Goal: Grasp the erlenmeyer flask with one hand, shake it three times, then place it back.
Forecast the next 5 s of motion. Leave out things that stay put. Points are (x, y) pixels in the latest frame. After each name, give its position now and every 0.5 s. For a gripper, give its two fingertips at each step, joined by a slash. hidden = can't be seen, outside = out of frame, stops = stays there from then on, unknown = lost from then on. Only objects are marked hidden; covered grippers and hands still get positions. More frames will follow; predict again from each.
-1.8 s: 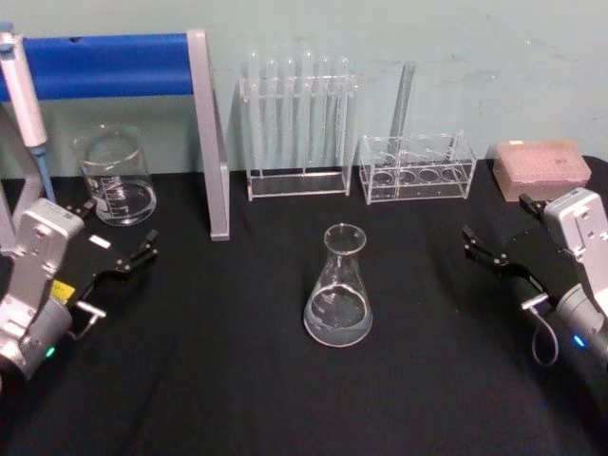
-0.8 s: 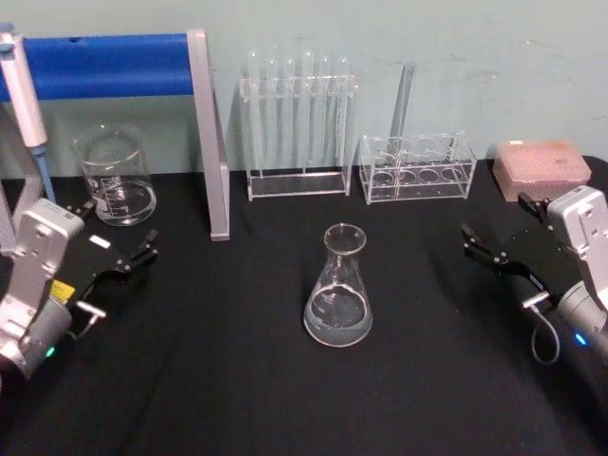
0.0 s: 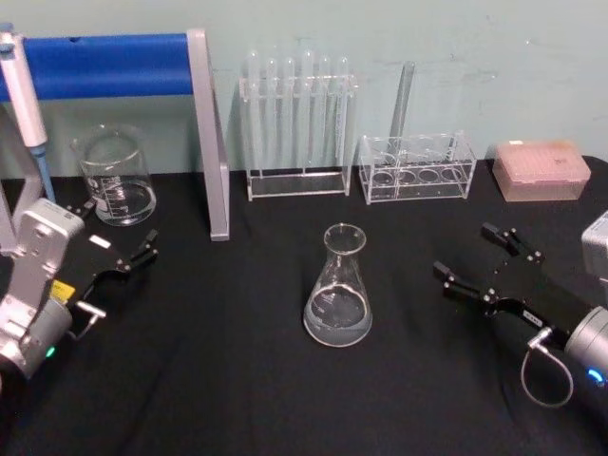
glass erlenmeyer flask: (339, 290) (339, 290) (339, 290) (339, 290) (339, 290) (339, 290) (339, 290) (339, 290) (340, 289) (340, 289) (362, 250)
robot's right gripper: (440, 269)/(486, 232) (403, 286)/(441, 245) (368, 288)/(402, 245) (343, 281)/(373, 238) (325, 274)/(355, 232) (320, 274)/(350, 232) (321, 273)/(351, 231) (321, 271)/(349, 233) (328, 261)/(342, 242) (328, 261)/(342, 242) (351, 226)/(368, 209)

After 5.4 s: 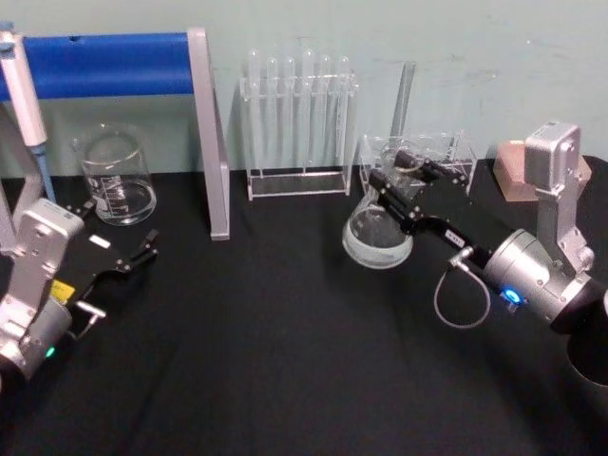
glass erlenmeyer flask: (384, 211) (385, 210) (370, 225) (377, 225) (385, 225) (392, 225) (375, 238) (343, 258) (312, 271) (339, 257) (377, 239)
robot's right gripper: (381, 174)/(403, 160) (392, 168)/(416, 157) (363, 188)/(385, 174) (280, 246)/(298, 224) (281, 243)/(299, 221) (396, 186)/(418, 172) (438, 179)/(462, 168) (333, 224)/(353, 206) (289, 247)/(306, 226) (375, 191)/(396, 177) (459, 169)/(483, 159)

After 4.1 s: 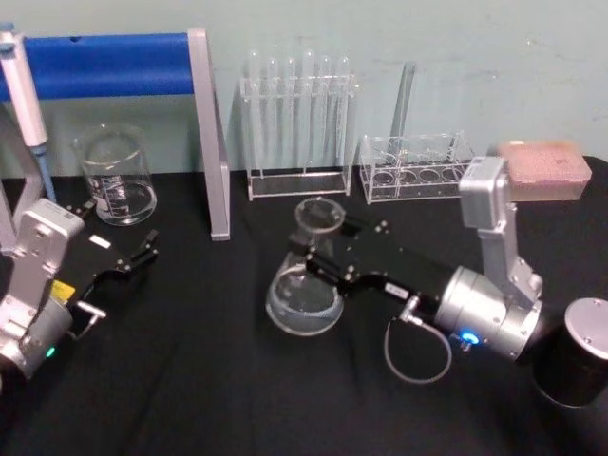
glass erlenmeyer flask: (309, 272) (347, 254) (385, 236) (409, 223) (379, 232) (349, 240) (370, 232) (403, 219) (394, 225) (358, 245) (330, 263)
robot's right gripper: (300, 237)/(318, 217) (399, 183)/(421, 170) (463, 169)/(487, 159) (386, 193)/(407, 179) (295, 244)/(312, 222) (316, 222)/(334, 202) (434, 166)/(457, 154) (452, 165)/(475, 154) (350, 204)/(369, 187) (320, 223)/(337, 204) (319, 229)/(336, 209)

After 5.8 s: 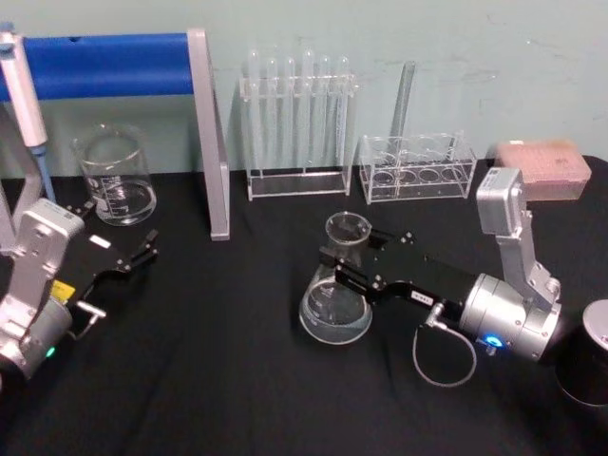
glass erlenmeyer flask: (339, 283) (340, 294) (337, 297) stops
robot's right gripper: (328, 252)/(344, 233) (327, 265)/(342, 246) (326, 268)/(340, 248) (325, 267)/(339, 247) (323, 269)/(337, 249) (322, 268)/(336, 249) (323, 268)/(337, 249) (321, 270)/(338, 248) (315, 280)/(345, 240) stops

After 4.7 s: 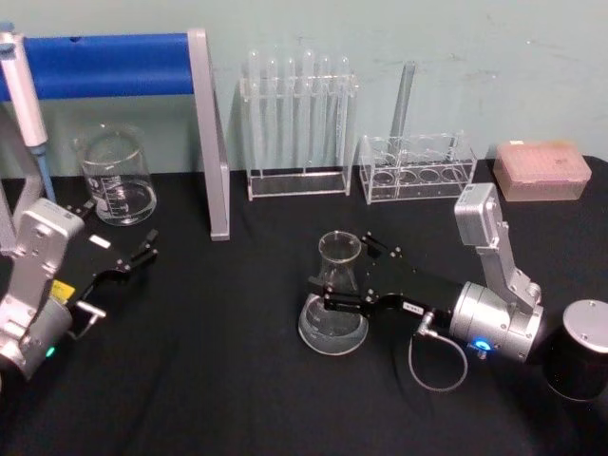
robot's right gripper: (315, 283)/(345, 240) (317, 287)/(348, 244) (352, 295)/(384, 253) (417, 253)/(462, 221) (437, 207)/(488, 183) (429, 235)/(478, 215) (427, 242)/(476, 222) stops

